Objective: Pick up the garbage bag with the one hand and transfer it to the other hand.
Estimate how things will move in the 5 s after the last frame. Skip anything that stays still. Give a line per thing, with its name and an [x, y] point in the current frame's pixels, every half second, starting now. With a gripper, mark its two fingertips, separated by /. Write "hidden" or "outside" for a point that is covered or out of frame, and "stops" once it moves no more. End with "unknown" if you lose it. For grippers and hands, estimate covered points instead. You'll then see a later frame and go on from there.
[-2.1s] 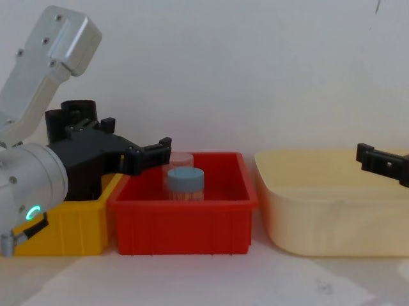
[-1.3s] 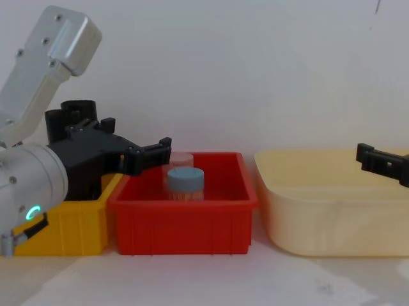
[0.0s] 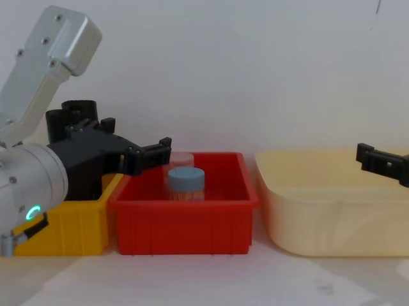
left gripper: [168, 151]/[111, 128] [168, 151]/[111, 128] [168, 151]/[111, 128] [130, 136]/[92, 118] [82, 117]/[68, 104] [34, 98]/[44, 91] [10, 112]/[21, 106] [22, 135]/[33, 131] [16, 147]/[52, 142] [54, 137]/[66, 134] [78, 133]/[84, 131]
right gripper: [360, 156]/[408, 175] [360, 156]/[408, 175] [360, 156]/[408, 175] [342, 144]/[391, 159] [320, 129]/[369, 139] [298, 115]/[347, 119] [268, 111]/[277, 112] [251, 116]/[258, 118] [239, 113]/[247, 114] [240, 107]/[248, 109] [246, 111]/[254, 112]

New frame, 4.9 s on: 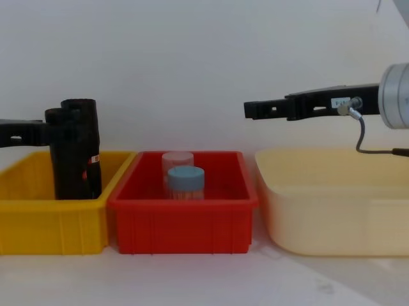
left gripper: [75, 133]/[82, 131] [87, 133]/[95, 131] [93, 133]/[100, 131] [93, 133]/[101, 131] [94, 133]/[102, 131] [94, 133]/[102, 131] [94, 133]/[102, 131] [94, 133]/[102, 131] [94, 133]/[102, 131] [91, 133]/[99, 131] [86, 134]/[95, 130]
right gripper: [246, 110]/[254, 111] [243, 114]/[252, 115] [222, 127]/[227, 128] [193, 140]/[198, 141] [174, 151]/[178, 152] [171, 162]/[174, 164] [168, 172]/[171, 176] [166, 176]/[167, 180] [164, 175]/[164, 180] stops

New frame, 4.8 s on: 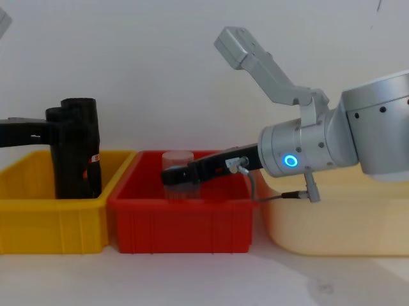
black garbage bag roll: [70, 170] [70, 169] [73, 158] [83, 122] [139, 83] [198, 52] [262, 51] [288, 51] [295, 51] stops
blue-lidded toothpick jar: [183, 198] [183, 198] [184, 183] [192, 138] [264, 108] [325, 88] [344, 112] [353, 152] [341, 185] stops
left gripper: [86, 134]/[95, 130] [86, 134]/[95, 130] [88, 124]/[97, 119] [96, 90]/[104, 85] [153, 40]/[158, 39] [214, 0]/[216, 1] [282, 0]/[279, 1] [309, 0]/[304, 2] [317, 1]/[311, 3] [320, 1]/[313, 4] [320, 1]/[314, 4]
right gripper: [165, 174]/[164, 179] [165, 174]/[164, 179] [166, 159]/[166, 163] [175, 111]/[176, 113] [248, 77]/[250, 77] [311, 54]/[313, 53] [329, 76]/[333, 76] [341, 93]/[349, 92] [337, 94]/[359, 93] [321, 82]/[362, 80] [301, 71]/[337, 69]

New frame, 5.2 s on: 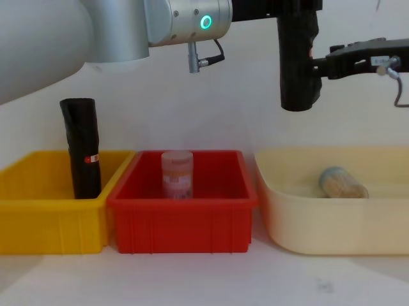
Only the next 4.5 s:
black garbage bag roll: [298, 51] [298, 51] [298, 51] [296, 50] [295, 50] [296, 50] [313, 47] [345, 53] [367, 94] [387, 160]
left gripper: [321, 1]/[314, 4] [321, 1]/[314, 4] [321, 1]/[314, 4] [320, 1]/[314, 4] [320, 1]/[314, 4] [324, 1]/[315, 4] [330, 1]/[317, 4] stops
right gripper: [295, 69]/[329, 67] [272, 66]/[281, 66] [262, 63]/[268, 64] [266, 60]/[271, 62] [266, 60]/[271, 61] [266, 59]/[271, 61] [283, 57]/[288, 58] [316, 64]/[320, 64] [330, 80]/[334, 80] [330, 88]/[333, 88]

